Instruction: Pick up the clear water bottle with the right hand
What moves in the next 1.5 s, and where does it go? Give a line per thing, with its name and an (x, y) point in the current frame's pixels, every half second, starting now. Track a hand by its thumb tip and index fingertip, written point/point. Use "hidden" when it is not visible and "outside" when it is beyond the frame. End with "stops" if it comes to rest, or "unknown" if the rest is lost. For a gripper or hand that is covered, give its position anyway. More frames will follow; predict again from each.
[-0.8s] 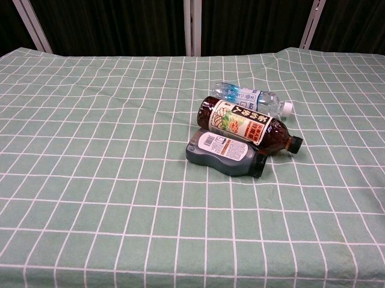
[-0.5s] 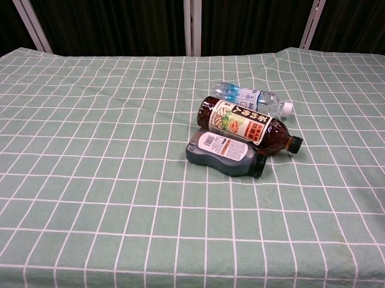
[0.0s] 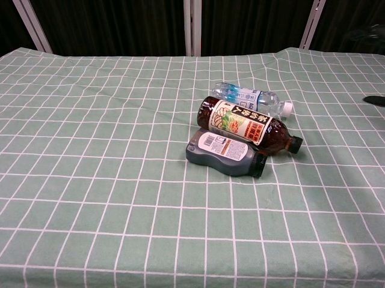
clear water bottle: (251, 100) (251, 100) (247, 98) (239, 60)
five-fingered robot hand: (363, 99)/(347, 37) (280, 104)/(264, 54) (260, 112)/(236, 76) (245, 78)/(236, 43)

